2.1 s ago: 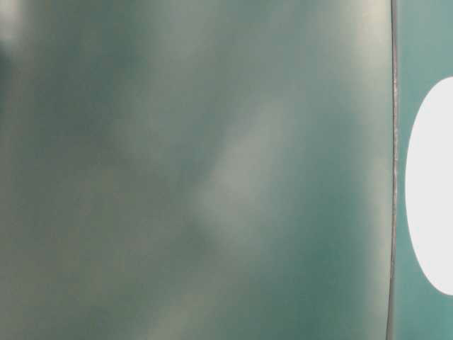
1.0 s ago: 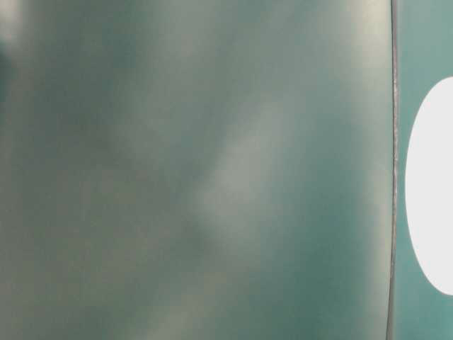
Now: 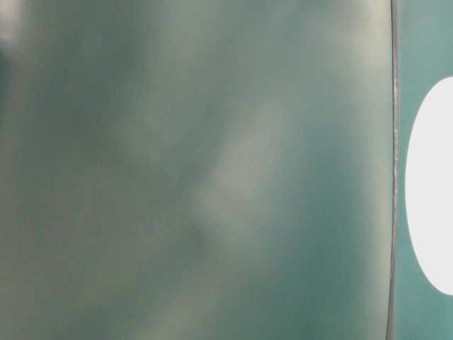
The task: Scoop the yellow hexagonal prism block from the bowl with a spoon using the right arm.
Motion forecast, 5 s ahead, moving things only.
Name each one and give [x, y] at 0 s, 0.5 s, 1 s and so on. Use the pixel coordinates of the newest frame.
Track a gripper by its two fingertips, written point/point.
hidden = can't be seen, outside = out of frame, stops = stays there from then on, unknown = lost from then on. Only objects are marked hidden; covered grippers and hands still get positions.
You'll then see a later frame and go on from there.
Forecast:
red plastic spoon: hidden hidden hidden hidden hidden hidden hidden hidden [395, 21] [367, 64] [381, 89]
robot's right gripper: outside outside outside outside outside outside outside outside outside [322, 32]/[324, 43] [362, 79]/[361, 88]

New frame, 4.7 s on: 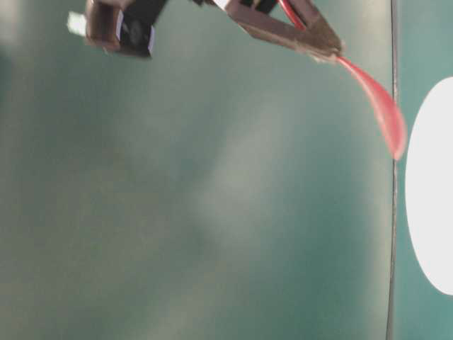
red plastic spoon: [357, 79] [394, 95] [426, 104] [436, 114] [430, 140] [423, 163] [419, 170] [415, 175] [413, 176] [402, 182] [398, 183]
yellow hexagonal block: hidden hidden hidden hidden hidden hidden hidden [452, 245] [452, 246] [439, 252] [434, 254]
robot's right gripper: [326, 48]/[329, 58] [374, 91]/[371, 99] [407, 89]/[400, 97] [428, 105]/[418, 110] [416, 143]/[407, 144] [407, 159]/[397, 158] [404, 162]/[394, 161] [399, 168]/[389, 166] [395, 169]/[385, 167] [378, 169]/[368, 168] [373, 171]/[363, 169]

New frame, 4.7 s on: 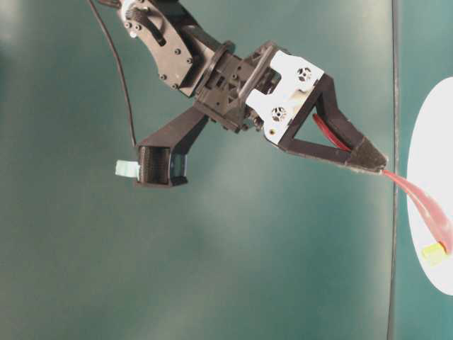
red plastic spoon: [398, 183] [398, 183] [398, 183] [395, 187] [391, 191] [391, 192] [392, 192] [369, 181] [330, 162] [302, 152] [276, 144]
yellow hexagonal block: [435, 254] [434, 254] [434, 254] [430, 255] [426, 255] [427, 256] [428, 256] [396, 243] [342, 220] [308, 211] [279, 204]
robot's right gripper: [374, 170]/[365, 169] [372, 171]/[363, 169] [372, 171]/[363, 169] [372, 172]/[362, 171] [366, 178]/[358, 175] [365, 179]/[357, 176] [366, 179]/[357, 176] [364, 171]/[355, 169] [313, 138]/[305, 138] [316, 110]/[305, 114] [288, 111]/[281, 114]

